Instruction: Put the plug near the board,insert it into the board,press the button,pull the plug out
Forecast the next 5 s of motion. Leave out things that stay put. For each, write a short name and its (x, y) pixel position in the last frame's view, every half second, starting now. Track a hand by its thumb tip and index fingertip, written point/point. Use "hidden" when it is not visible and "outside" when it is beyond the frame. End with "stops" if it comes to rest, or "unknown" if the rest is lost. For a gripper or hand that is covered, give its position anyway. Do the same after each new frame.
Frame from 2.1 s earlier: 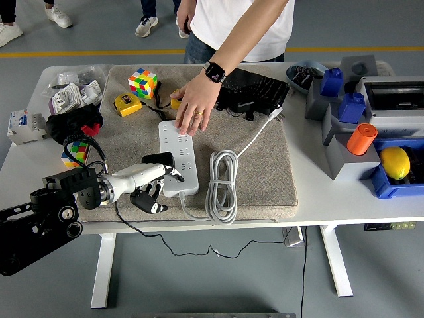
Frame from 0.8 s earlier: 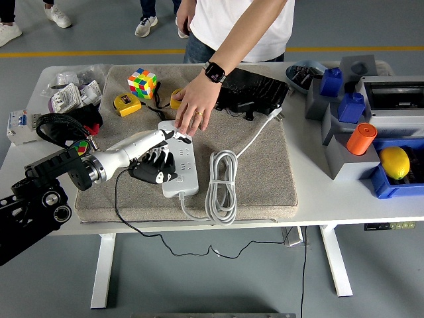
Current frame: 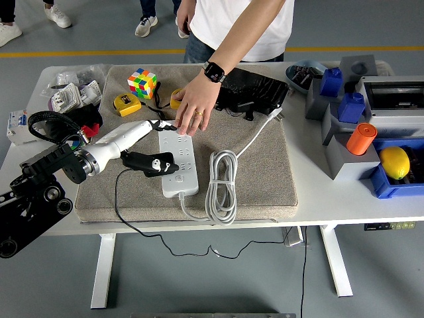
black power adapter plug: (158, 164) (158, 164) (158, 164) (158, 164) (158, 164) (159, 164) (160, 164) (163, 162) (167, 163) (170, 166) (168, 168)
five-fingered robot hand: (178, 168)/(176, 129) (176, 175)/(173, 139) (174, 181)/(176, 146) (169, 179)/(170, 149) (166, 178)/(168, 151) (167, 178)/(168, 152) (168, 178)/(167, 152) (171, 174)/(171, 149) (175, 174)/(174, 150) (178, 173)/(176, 152) (180, 169)/(180, 149)
human hand with watch on the right: (172, 97)/(176, 126) (172, 97)/(176, 126) (172, 97)/(176, 126) (172, 97)/(176, 126) (172, 97)/(176, 126) (173, 97)/(177, 126) (172, 97)/(176, 126) (172, 97)/(177, 127) (179, 109)/(177, 132) (187, 134)/(180, 145) (185, 133)/(182, 149)

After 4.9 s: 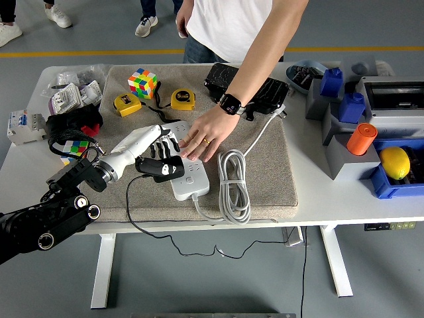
five-fingered robot hand: (180, 169)/(179, 150) (183, 172)/(184, 146) (190, 174)/(187, 142) (178, 182)/(183, 153) (176, 184)/(182, 157) (177, 181)/(180, 155) (177, 176)/(177, 151) (178, 173)/(177, 149) (178, 166)/(178, 143) (182, 165)/(184, 138) (185, 175)/(181, 145)
human hand with watch on the right: (187, 134)/(180, 146) (180, 130)/(192, 163) (177, 129)/(197, 172) (177, 129)/(196, 177) (178, 129)/(196, 179) (178, 130)/(194, 179) stops
human hand on the left: (187, 32)/(185, 36) (186, 31)/(184, 35) (186, 30)/(185, 35) (187, 30)/(185, 35) (188, 31)/(186, 36) (186, 32)/(184, 37) (186, 32)/(185, 37) (186, 32)/(185, 37) (186, 32)/(185, 37) (182, 35)/(180, 40) (175, 37)/(172, 43)

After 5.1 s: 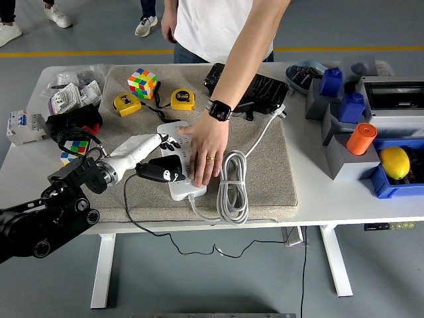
five-fingered robot hand: (185, 178)/(180, 147) (173, 181)/(175, 152) (171, 178)/(172, 151) (183, 157)/(178, 130) (176, 133)/(161, 105) (155, 110)/(142, 89) (83, 88)/(82, 80) (40, 82)/(42, 81) (36, 87)/(36, 84) (38, 91)/(36, 88) (45, 92)/(44, 90)
human hand with watch on the right: (179, 130)/(191, 179) (181, 128)/(191, 177) (182, 127)/(191, 176) (183, 126)/(191, 175) (183, 126)/(193, 173) (169, 94)/(178, 112) (144, 41)/(148, 47) outside outside outside outside
human hand on the left: (174, 38)/(170, 43) (171, 38)/(167, 44) (167, 35)/(165, 45) (170, 33)/(168, 44) (164, 23)/(163, 31) (129, 10)/(127, 16) outside outside outside outside outside

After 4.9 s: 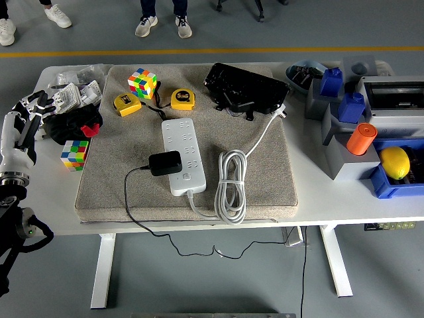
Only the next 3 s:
five-fingered robot hand: (44, 93)/(43, 91) (48, 89)/(46, 86) (44, 85)/(40, 82) stops

